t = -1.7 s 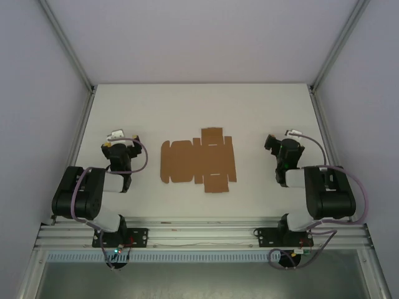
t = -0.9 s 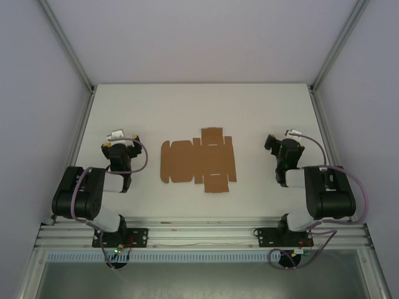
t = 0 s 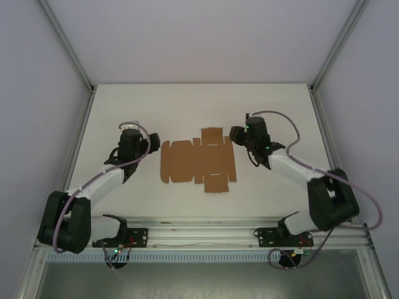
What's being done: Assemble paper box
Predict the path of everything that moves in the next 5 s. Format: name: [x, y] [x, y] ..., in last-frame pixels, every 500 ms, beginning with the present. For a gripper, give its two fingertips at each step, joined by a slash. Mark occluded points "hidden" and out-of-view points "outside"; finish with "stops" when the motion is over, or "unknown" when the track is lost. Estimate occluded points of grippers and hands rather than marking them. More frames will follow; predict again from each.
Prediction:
brown cardboard box: [200, 161] [200, 160] [200, 158] [201, 157] [201, 150] [207, 128] [209, 115] [205, 113] [205, 117] [209, 141] [211, 159]
robot's left gripper: [135, 139]/[156, 135] [156, 152]/[174, 149] [167, 154]/[182, 150] [174, 146]/[185, 144] [181, 145]/[182, 145] [184, 113]/[184, 113] [184, 108]/[184, 108] [182, 107]/[182, 108] [178, 107]/[181, 109] [144, 144]/[164, 139] [162, 131]/[180, 135]
robot's right gripper: [230, 131]/[238, 130] [220, 148]/[223, 148] [221, 148]/[224, 149] [222, 148]/[224, 149] [223, 148]/[229, 149] [238, 125]/[252, 127] [240, 124]/[244, 123] [239, 125]/[241, 123] [242, 122]/[242, 122] [231, 142]/[231, 142] [227, 139]/[228, 139]

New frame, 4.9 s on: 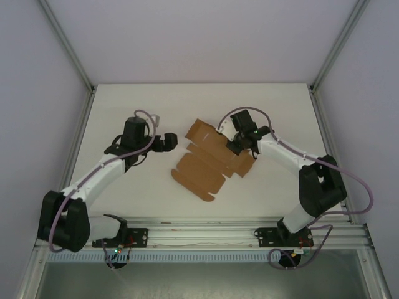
brown cardboard box: [211, 159] [211, 159] [211, 159] [212, 161] [211, 161] [211, 158] [207, 152] [206, 150] stops
robot's left gripper: [158, 136]/[177, 138] [181, 126]/[192, 132] [193, 131]/[194, 131] [194, 131]/[194, 132] [193, 132]/[193, 132] [180, 120]/[195, 127] [194, 106]/[204, 108] [202, 116]/[207, 116] [209, 116]/[214, 115] [195, 125]/[204, 123] [161, 138]/[177, 134]
robot's right gripper: [228, 141]/[228, 141] [224, 137]/[224, 137] [223, 136]/[223, 135] [225, 140]/[226, 136] [228, 139]/[228, 139] [226, 137]/[226, 137] [224, 130]/[224, 130] stops

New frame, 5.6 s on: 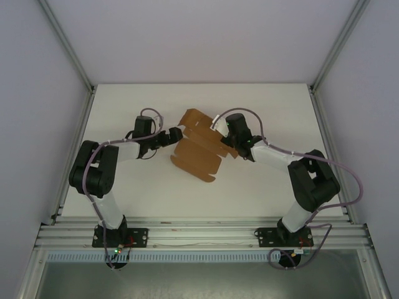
robot's left gripper: [170, 138]/[184, 134] [183, 135]/[193, 133] [190, 132]/[190, 132] [189, 133]/[189, 133] [182, 137]/[192, 136] [149, 128]/[167, 124] [171, 126]/[184, 126] [180, 125]/[191, 129] [181, 131]/[192, 135] [186, 130]/[196, 135] [193, 127]/[199, 130]

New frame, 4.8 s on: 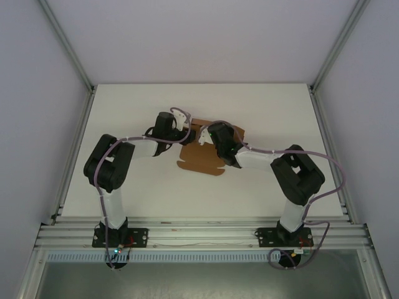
brown cardboard box: [208, 146] [205, 146] [204, 155] [206, 161] [206, 162] [205, 163] [206, 161] [204, 149] [201, 150] [201, 149] [202, 147]
robot's left gripper: [191, 129]/[198, 132] [194, 128]/[194, 128] [195, 133]/[195, 134] [202, 138]/[202, 139] [201, 138]/[203, 140] [199, 139]/[201, 141] [198, 137]/[199, 137] [190, 128]/[191, 128] [185, 133]/[185, 133] stops
robot's right gripper: [220, 128]/[220, 128] [217, 131]/[217, 131] [214, 138]/[224, 117] [205, 130]/[217, 116] [205, 138]/[215, 126] [203, 140]/[214, 128] [203, 137]/[215, 129] [221, 121]/[242, 113] [224, 127]/[245, 121] [224, 122]/[245, 115] [224, 126]/[245, 118]

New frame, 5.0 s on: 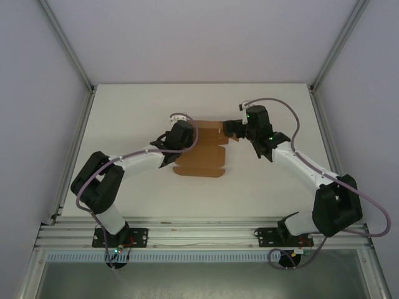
brown cardboard box: [202, 147] [204, 145] [207, 141] [206, 136] [206, 136] [206, 136] [205, 136] [204, 138] [201, 142] stops
robot's right gripper: [224, 126]/[245, 117] [216, 127]/[236, 122] [216, 122]/[233, 122] [232, 134]/[253, 133] [228, 130]/[248, 129] [214, 128]/[226, 127] [215, 127]/[216, 127] [221, 131]/[235, 129] [242, 127]/[257, 124] [227, 135]/[234, 128] [214, 136]/[221, 126]

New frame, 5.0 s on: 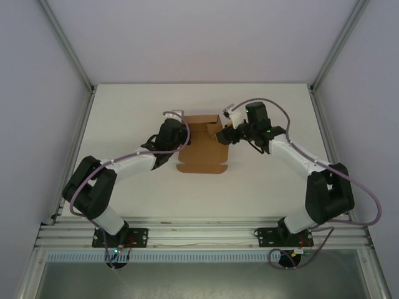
brown cardboard box: [203, 144] [204, 138] [209, 135] [207, 136] [204, 138] [195, 146] [187, 169] [191, 159] [200, 160] stops
robot's left gripper: [188, 126]/[189, 126] [187, 123]/[188, 123] [189, 123]/[190, 123] [188, 126]/[189, 126] [185, 125]/[186, 125] [190, 124]/[191, 124] [189, 152]/[189, 153] [189, 149]/[190, 149] [193, 132]/[201, 150] [187, 109]/[204, 124] [136, 137]/[158, 134]
robot's right gripper: [214, 135]/[221, 126] [215, 120]/[218, 118] [220, 113]/[220, 113] [216, 118]/[222, 116] [207, 125]/[227, 115] [243, 117]/[267, 118] [243, 136]/[266, 136] [243, 139]/[266, 139] [243, 141]/[265, 141] [237, 145]/[256, 137] [203, 149]/[203, 133]

